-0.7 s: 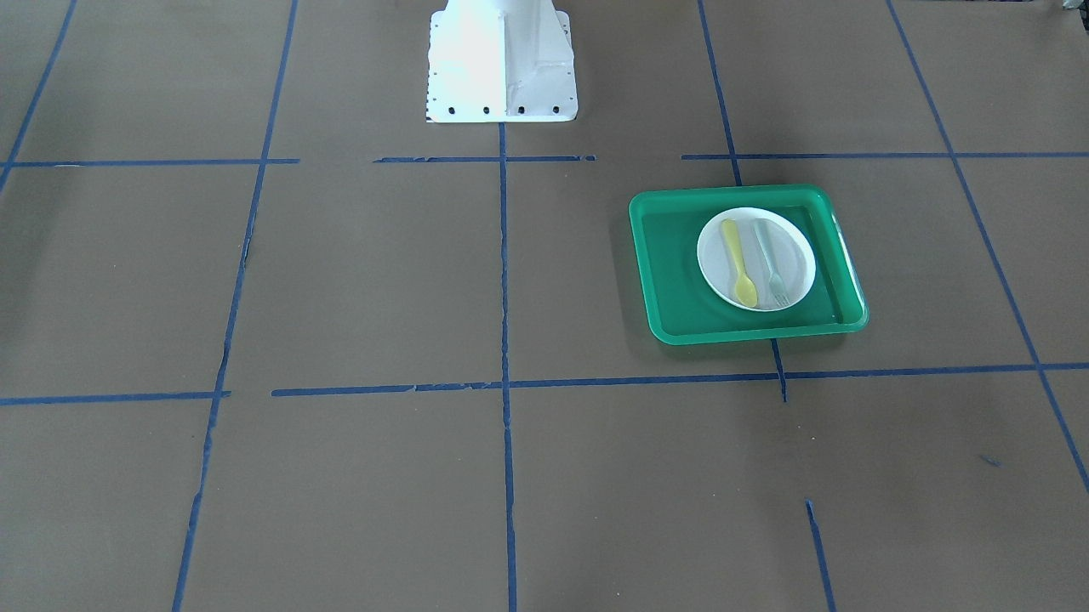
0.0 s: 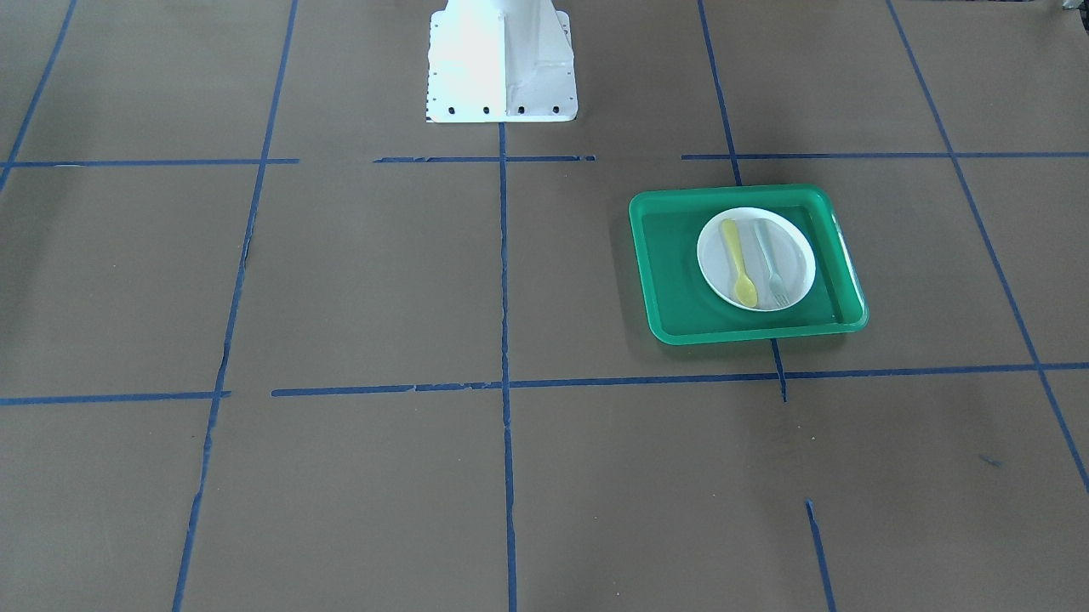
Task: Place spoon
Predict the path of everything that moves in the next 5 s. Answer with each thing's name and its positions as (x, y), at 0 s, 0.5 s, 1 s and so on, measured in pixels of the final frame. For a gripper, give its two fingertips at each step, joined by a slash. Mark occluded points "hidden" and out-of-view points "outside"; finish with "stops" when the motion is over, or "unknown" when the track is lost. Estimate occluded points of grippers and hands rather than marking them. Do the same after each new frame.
robot's left gripper: outside outside/(1087, 202) (986, 247)/(921, 237) (853, 268)/(795, 264) (787, 270)/(733, 269) (771, 271)/(723, 271) (749, 270)/(727, 270) (748, 269)/(726, 268) (746, 269)/(730, 269) stops

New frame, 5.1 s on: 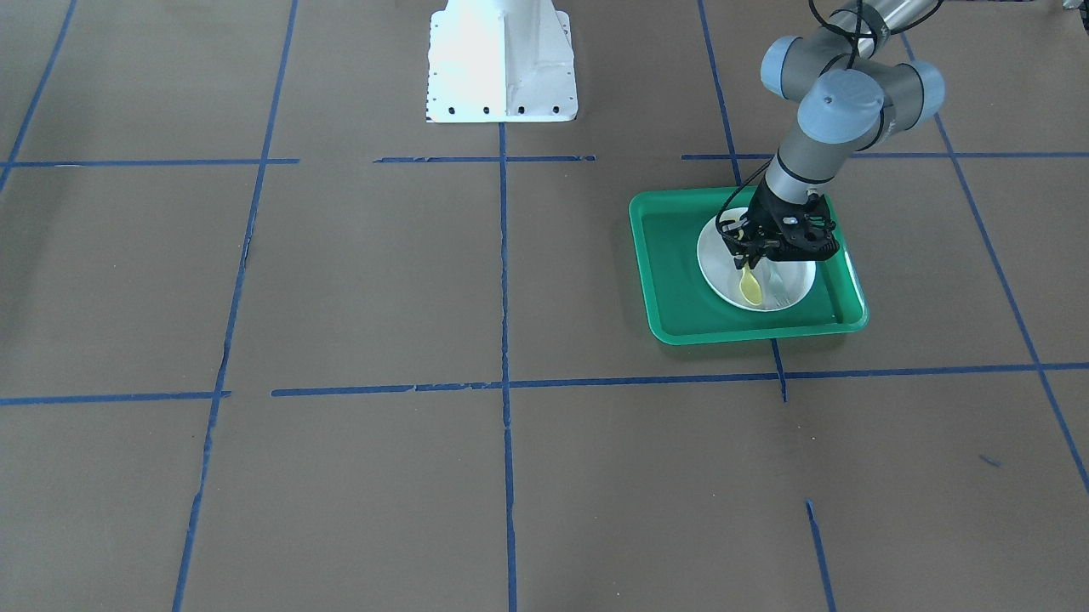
yellow plastic spoon: (744, 264) (719, 261) (695, 259) (685, 260) (677, 261) stops
robot's left gripper: (747, 267)/(738, 267) (734, 253)/(725, 254) (681, 259)/(672, 260) (692, 256)/(657, 260) (753, 250)/(697, 252) (914, 253)/(852, 244) outside/(1051, 212) outside stops

